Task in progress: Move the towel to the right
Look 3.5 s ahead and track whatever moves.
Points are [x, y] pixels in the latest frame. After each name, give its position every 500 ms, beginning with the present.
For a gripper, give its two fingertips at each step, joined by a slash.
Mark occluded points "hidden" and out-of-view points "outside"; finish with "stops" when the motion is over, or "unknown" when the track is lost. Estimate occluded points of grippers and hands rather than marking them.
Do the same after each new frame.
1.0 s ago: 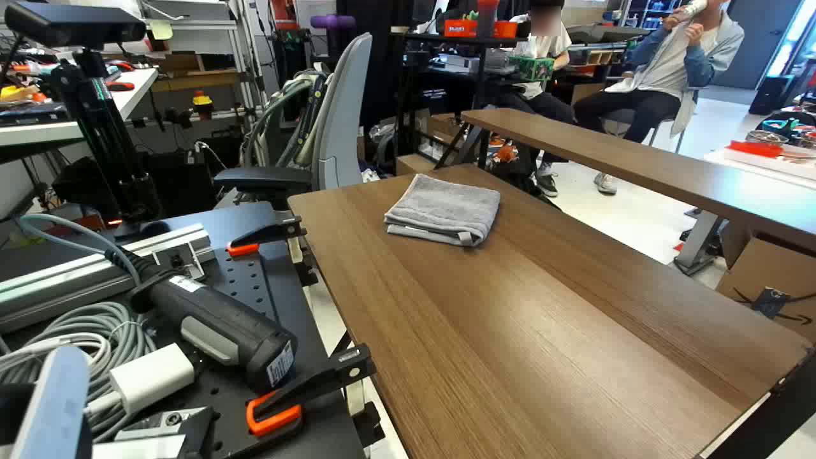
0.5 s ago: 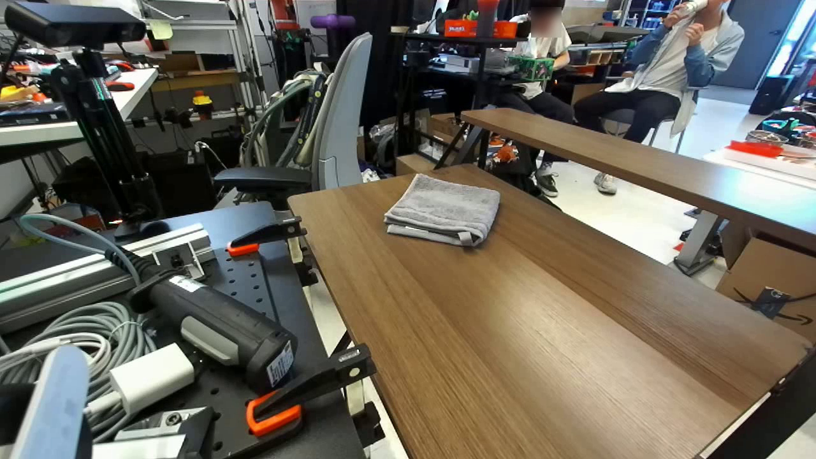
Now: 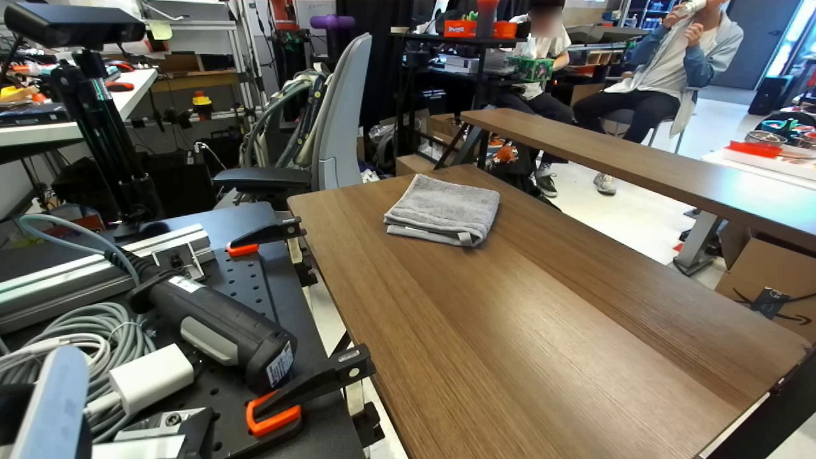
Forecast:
folded gray towel: [442, 210] [442, 210] [442, 210] [442, 210] [442, 210] [446, 212] [450, 214] [494, 252]
gripper: outside [415, 126]/[383, 112] [450, 183]/[427, 170] [444, 204]/[428, 189] [450, 201]/[436, 185] [453, 213]/[439, 195] [459, 224]/[445, 206] [498, 258]/[481, 235]

